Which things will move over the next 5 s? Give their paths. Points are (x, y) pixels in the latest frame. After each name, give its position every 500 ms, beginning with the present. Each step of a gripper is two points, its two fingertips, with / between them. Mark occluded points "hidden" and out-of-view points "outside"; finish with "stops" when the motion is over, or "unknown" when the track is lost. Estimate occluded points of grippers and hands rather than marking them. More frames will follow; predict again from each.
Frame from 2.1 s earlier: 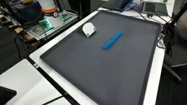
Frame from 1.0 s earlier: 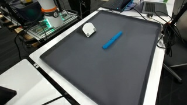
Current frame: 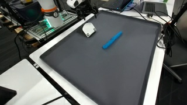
white dough scraper: (89, 30) (89, 30) (90, 30) (90, 30) (90, 31) (90, 29) (92, 22) (93, 12) (99, 8) (105, 5) (111, 3)
gripper: (85, 20)/(96, 18) (85, 25)/(95, 24) (86, 27)/(94, 26) (88, 28)/(92, 28) (90, 29)/(91, 29) (91, 28)/(92, 28) (92, 22)/(93, 22) (93, 10)/(93, 10) outside (107, 1)/(107, 1) (108, 1)/(108, 1)

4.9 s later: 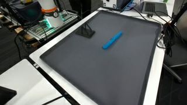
white dough scraper: (110, 2) (113, 6) (117, 10) (120, 14) (122, 20) (123, 24) (124, 27) (124, 28) (124, 29) (123, 30) (122, 30)
gripper: (108, 1)/(108, 1) (108, 1)/(108, 1) (113, 5)/(113, 4) (118, 14)/(118, 14) (120, 20)/(120, 20) (121, 24)/(122, 24) (122, 27)/(122, 27) (122, 28)/(122, 28) (122, 29)/(122, 29) (121, 29)/(122, 29) (121, 30)/(121, 30)

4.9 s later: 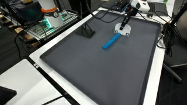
white dough scraper: (123, 30) (121, 30) (120, 30) (117, 29) (114, 28) (115, 24) (117, 20) (118, 21) (117, 25) (116, 27) (116, 29)
gripper: (121, 30)/(121, 30) (118, 30)/(118, 29) (118, 30)/(118, 29) (115, 29)/(115, 29) (112, 28)/(112, 27) (113, 24)/(113, 24) (115, 20)/(115, 19) (115, 20)/(115, 20) (115, 25)/(115, 25) (114, 28)/(115, 28) (114, 29)/(114, 29)

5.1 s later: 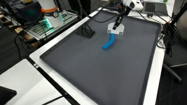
white dough scraper: (116, 29) (116, 30) (115, 30) (114, 31) (111, 30) (107, 29) (107, 27) (108, 23) (110, 25) (112, 28) (113, 30)
gripper: (114, 29)/(114, 29) (114, 30)/(114, 30) (113, 31)/(113, 31) (112, 31)/(112, 31) (109, 31)/(110, 30) (106, 29)/(106, 29) (105, 27)/(105, 27) (107, 23)/(107, 23) (108, 24)/(108, 24) (110, 28)/(110, 28) (111, 31)/(112, 31)

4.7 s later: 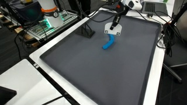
white dough scraper: (113, 29) (113, 31) (113, 32) (113, 33) (113, 34) (112, 34) (110, 33) (106, 32) (106, 30) (107, 28) (109, 31)
gripper: (111, 30)/(111, 29) (112, 32)/(112, 32) (112, 33)/(112, 32) (112, 33)/(112, 33) (111, 34)/(111, 34) (111, 34)/(111, 34) (108, 34)/(108, 33) (104, 32)/(104, 32) (105, 30)/(105, 30) (105, 29)/(105, 28) (107, 31)/(107, 31)

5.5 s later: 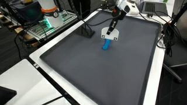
white dough scraper: (110, 34) (110, 36) (109, 36) (108, 37) (107, 37) (104, 36) (101, 34) (100, 32) (100, 28) (99, 22) (96, 20)
gripper: (108, 34)/(108, 34) (108, 36)/(108, 36) (107, 37)/(107, 37) (106, 37)/(106, 37) (106, 37)/(106, 37) (102, 36)/(102, 36) (98, 34)/(98, 34) (97, 32)/(98, 32) (98, 28)/(98, 28) (97, 21)/(98, 21) (93, 18)/(93, 18)

